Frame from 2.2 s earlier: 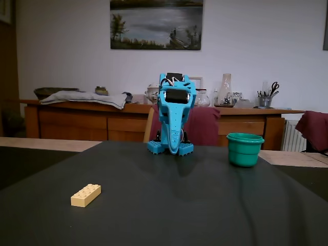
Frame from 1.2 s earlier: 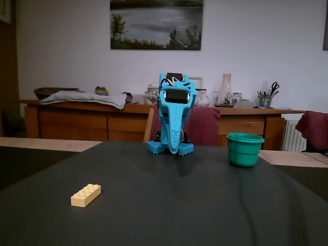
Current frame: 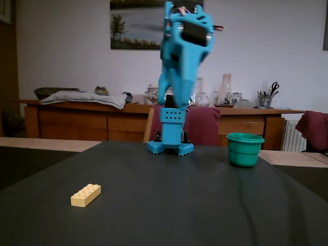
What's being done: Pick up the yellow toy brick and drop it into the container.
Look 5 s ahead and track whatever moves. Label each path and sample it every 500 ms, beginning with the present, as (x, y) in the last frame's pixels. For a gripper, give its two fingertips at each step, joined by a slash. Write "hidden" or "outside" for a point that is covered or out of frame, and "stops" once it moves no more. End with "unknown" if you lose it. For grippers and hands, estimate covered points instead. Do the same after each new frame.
yellow toy brick: (86, 195) (86, 195) (86, 195) (86, 195) (86, 195) (86, 195) (86, 195) (86, 195) (83, 195) (75, 192) (112, 169)
gripper: (187, 106)/(187, 106) (116, 137)/(116, 137) (102, 147)/(102, 147) (89, 154)/(89, 154) (93, 158)/(113, 162) (68, 184)/(91, 191) (57, 182)/(79, 190) (62, 188)/(83, 194) (70, 192)/(92, 198) (70, 190)/(77, 192) (100, 170)/(107, 171)

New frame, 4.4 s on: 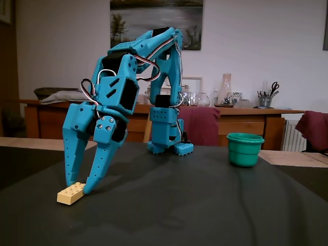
yellow toy brick: (73, 193) (85, 188) (218, 91) (262, 106) (251, 116) (243, 124) hidden hidden hidden hidden hidden
gripper: (70, 190)/(77, 192) (87, 185)/(93, 186) (209, 98)/(216, 97) (254, 106)/(259, 106) (240, 119)/(244, 119) (237, 122)/(240, 122) (238, 121)/(241, 121) (199, 28)/(199, 28) (161, 31)/(161, 31) (158, 89)/(158, 89) (156, 147)/(156, 147)

